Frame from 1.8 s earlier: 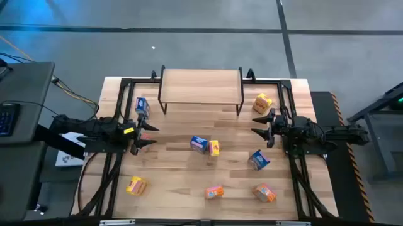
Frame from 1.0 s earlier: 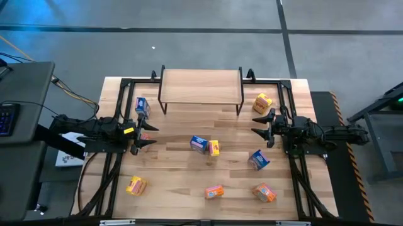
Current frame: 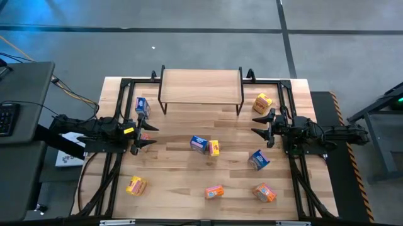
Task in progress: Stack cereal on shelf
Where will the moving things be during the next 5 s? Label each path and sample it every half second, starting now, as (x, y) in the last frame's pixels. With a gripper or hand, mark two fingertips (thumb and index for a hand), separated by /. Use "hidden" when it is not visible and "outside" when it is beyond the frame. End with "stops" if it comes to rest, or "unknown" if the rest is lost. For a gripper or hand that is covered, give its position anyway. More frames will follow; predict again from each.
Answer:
robot's left gripper: (159, 131)/(157, 141) (159, 131)/(157, 141) (159, 131)/(157, 141) (159, 131)/(157, 141) (159, 131)/(157, 141) (159, 129)/(157, 139) (157, 119)/(156, 127) (153, 114)/(152, 122) (148, 107)/(149, 114) (150, 125)/(153, 129) (141, 140)/(148, 140)

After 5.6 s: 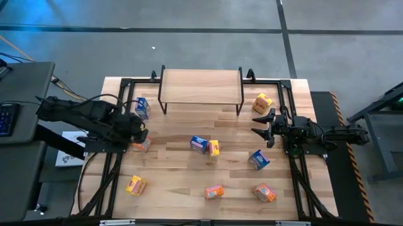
orange cereal box: (142, 142) (142, 142) (142, 142) (142, 142) (142, 142) (142, 142) (142, 142) (142, 142) (143, 142) (145, 143) (152, 140)
robot's left gripper: (131, 142)/(141, 143) (132, 136)/(142, 138) (135, 136)/(144, 139) (135, 135)/(145, 138) (132, 135)/(145, 140) (133, 136)/(145, 141) (136, 137)/(144, 141) (137, 138)/(144, 141) (139, 138)/(145, 142) (140, 139)/(145, 142) (148, 135)/(151, 138)

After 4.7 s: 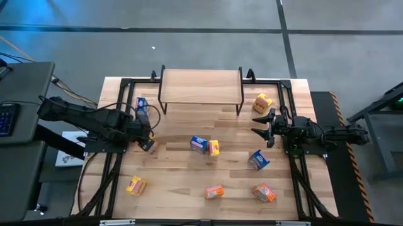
orange cereal box: (147, 143) (155, 137) (163, 120) (172, 95) (173, 78) (173, 64) (172, 68) stops
hand on the left: outside outside outside outside outside (123, 224)/(124, 214) (125, 223)/(128, 211) (127, 222)/(131, 210) (127, 221)/(132, 209) (127, 221)/(132, 207) (128, 220)/(132, 206)
robot's left gripper: (144, 138)/(148, 142) (149, 132)/(153, 136) (155, 125)/(158, 130) (165, 90)/(167, 98) (169, 68)/(170, 75) (167, 63)/(167, 70) (168, 66)/(168, 73) (169, 68)/(168, 74) (169, 68)/(169, 75) (170, 67)/(169, 75) (171, 65)/(170, 74)

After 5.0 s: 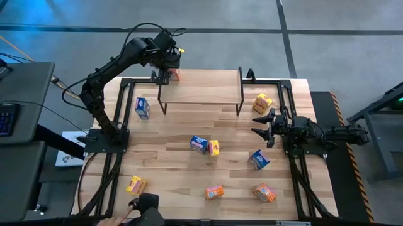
robot's left gripper: (171, 65)/(170, 74) (171, 63)/(170, 72) (171, 64)/(171, 73) (170, 60)/(170, 72) (168, 56)/(169, 68) (167, 66)/(170, 78) (173, 88)/(176, 99) (185, 100)/(187, 112) (191, 109)/(193, 120) (199, 98)/(202, 110) (198, 95)/(201, 107)

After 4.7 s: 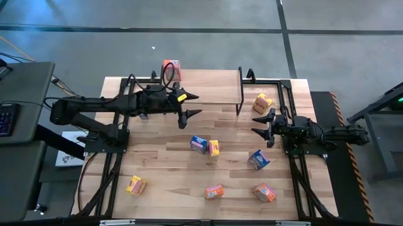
robot's left gripper: (199, 98)/(202, 110) (197, 94)/(201, 105) (197, 93)/(201, 105) (197, 93)/(201, 105) (197, 93)/(201, 105) (196, 90)/(200, 101) (187, 91)/(192, 103) (183, 93)/(188, 105) stops
robot's right gripper: (251, 128)/(252, 120) (251, 129)/(251, 121) (251, 129)/(251, 121) (251, 131)/(251, 122) (251, 132)/(251, 122) (253, 131)/(252, 120) (260, 122)/(258, 111) (262, 101)/(269, 93) (264, 98)/(275, 89) (264, 98)/(274, 89) (263, 100)/(272, 92)

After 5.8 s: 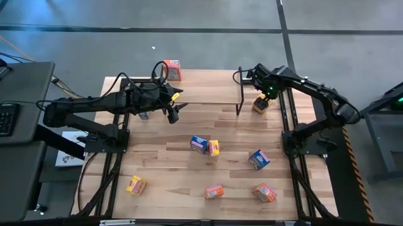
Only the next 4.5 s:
yellow cereal box: (262, 104) (262, 104) (262, 104) (262, 102) (263, 92) (258, 72) (245, 57) (239, 61) (237, 67) (234, 72)
robot's right gripper: (262, 105)/(270, 96) (262, 105)/(269, 98) (263, 104)/(268, 99) (264, 104)/(268, 100) (265, 94)/(269, 90) (264, 70)/(269, 66) (252, 59)/(255, 53) (244, 65)/(246, 59) (241, 74)/(242, 68) (239, 76)/(239, 69)

